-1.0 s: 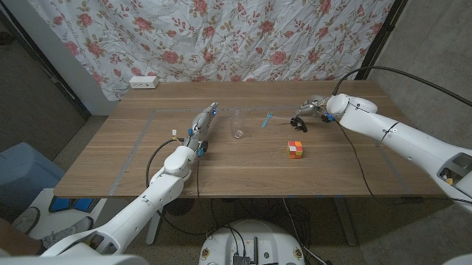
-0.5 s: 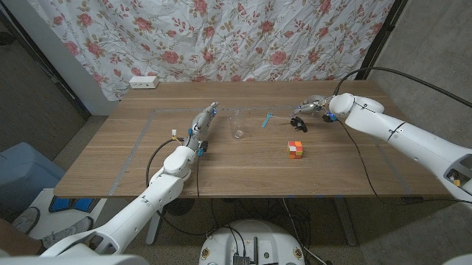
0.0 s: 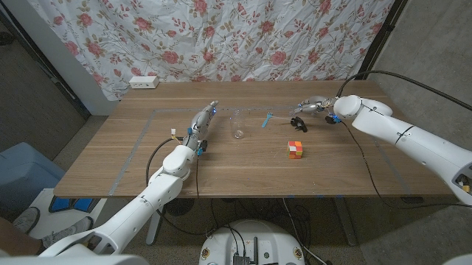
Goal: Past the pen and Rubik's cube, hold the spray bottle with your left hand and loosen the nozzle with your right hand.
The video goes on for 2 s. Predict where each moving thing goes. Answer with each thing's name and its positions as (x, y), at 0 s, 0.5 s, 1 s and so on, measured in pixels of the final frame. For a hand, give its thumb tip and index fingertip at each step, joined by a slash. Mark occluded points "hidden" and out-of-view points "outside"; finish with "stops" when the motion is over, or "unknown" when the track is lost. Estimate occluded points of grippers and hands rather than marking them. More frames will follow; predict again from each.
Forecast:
left robot hand: (215, 110)/(218, 102) (213, 108)/(216, 100) (211, 105)/(214, 97) (210, 103)/(212, 95) (208, 101)/(210, 93)
right robot hand: (300, 104)/(290, 113) (298, 100)/(290, 108) (299, 96)/(293, 101) (303, 94)/(298, 92) (306, 92)/(303, 87)

